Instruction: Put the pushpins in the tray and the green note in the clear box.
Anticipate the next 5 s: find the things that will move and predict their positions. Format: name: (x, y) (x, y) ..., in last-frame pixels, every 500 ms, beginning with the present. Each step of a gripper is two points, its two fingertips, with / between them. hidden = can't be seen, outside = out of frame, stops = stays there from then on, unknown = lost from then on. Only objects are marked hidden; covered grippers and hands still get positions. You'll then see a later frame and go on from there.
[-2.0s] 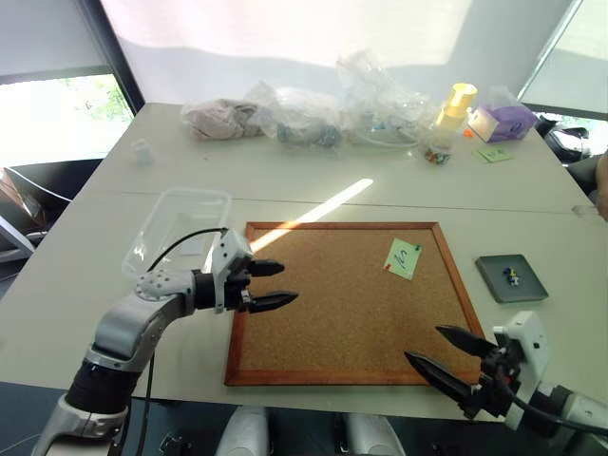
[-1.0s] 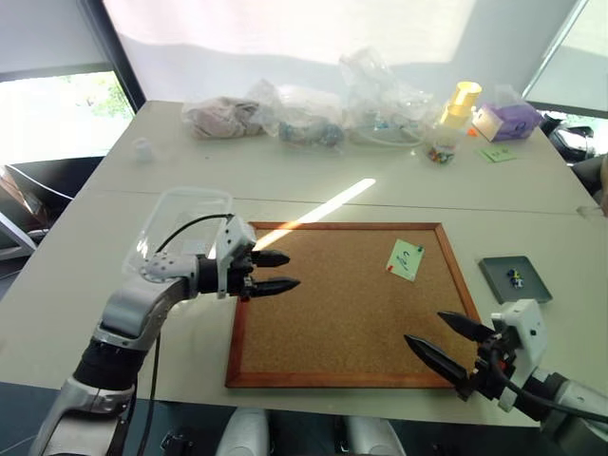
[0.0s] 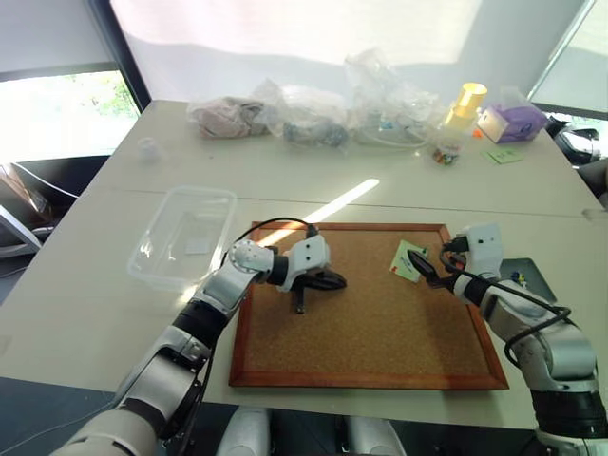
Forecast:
green pushpin: (424, 250) (426, 251) (426, 250) (429, 247) hidden hidden hidden hidden (520, 279) (520, 279) hidden
right gripper: (408, 250)/(445, 245) (411, 250)/(436, 247) (423, 248)/(430, 248) (433, 247)/(439, 246) (473, 260)/(478, 258) (512, 273)/(518, 270) (505, 254)/(546, 263) (457, 258)/(493, 259) (426, 271)/(440, 271) (431, 274)/(436, 273) (474, 269)/(479, 267)

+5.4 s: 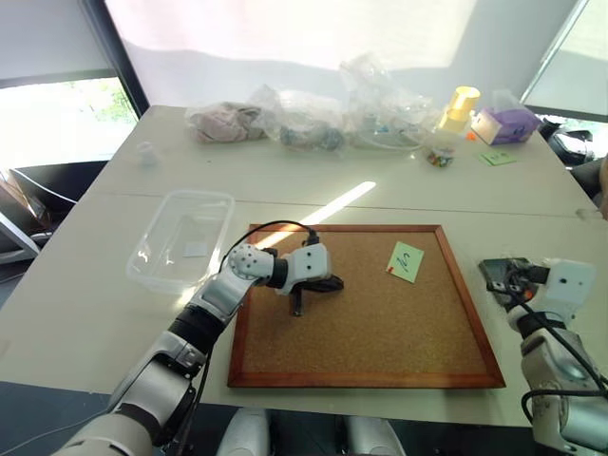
green paper note: (405, 261) (404, 261) (403, 261) (404, 261) (405, 261) (405, 260) (409, 255) (414, 244) (419, 234) (410, 234) (404, 235)
green pushpin: hidden hidden hidden (516, 276) (516, 276) (516, 276) (518, 277) (522, 278) (526, 279) stops
left gripper: (344, 287)/(341, 281) (343, 287)/(340, 281) (342, 287)/(339, 281) (344, 287)/(341, 281) (344, 287)/(341, 281) (344, 287)/(341, 281) (346, 278)/(342, 271) (348, 254)/(341, 245) (350, 231)/(341, 219) (399, 210)/(388, 206) (413, 221)/(401, 219)
right gripper: (508, 264)/(514, 262) (507, 269)/(529, 270) (466, 253)/(511, 253) (397, 267)/(439, 259) (383, 269)/(407, 263) (385, 267)/(394, 264) (389, 264)/(394, 262) (393, 256)/(398, 253) (398, 248)/(402, 244) (389, 251)/(393, 247) (383, 254)/(387, 249)

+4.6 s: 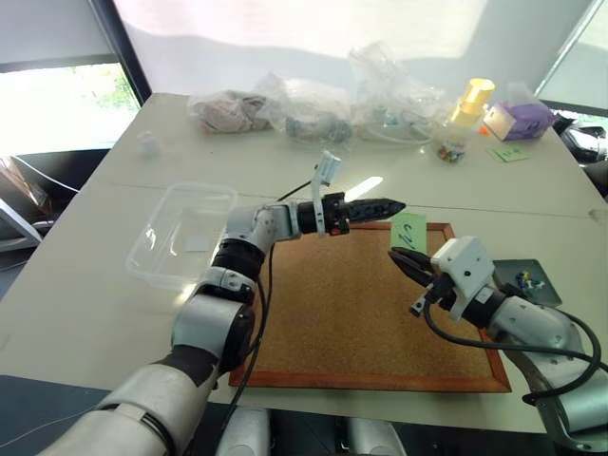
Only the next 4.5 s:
green paper note: (409, 235) (403, 236) (404, 235) (398, 243) (397, 228) (392, 227) (349, 211) (245, 169) (198, 205) hidden
green pushpin: (527, 279) (527, 279) (524, 277) (524, 277) hidden hidden hidden (514, 273) stops
white pushpin: (531, 284) (531, 284) (528, 282) (528, 282) hidden hidden hidden (519, 277) stops
left gripper: (407, 205)/(396, 204) (415, 225)/(403, 223) (409, 230)/(406, 228) (404, 236)/(401, 234) (403, 219)/(400, 218) (398, 219)/(395, 219) (354, 205)/(352, 203) (250, 166)/(247, 162) (204, 202)/(201, 199) (219, 209)/(177, 189)
right gripper: (388, 252)/(391, 248) (382, 255)/(386, 250) (379, 255)/(383, 250) (383, 242)/(387, 237) (503, 223)/(509, 221) (519, 268)/(523, 265) (466, 263)/(500, 254) (352, 269)/(383, 237) (340, 279)/(368, 248) (333, 279)/(361, 248)

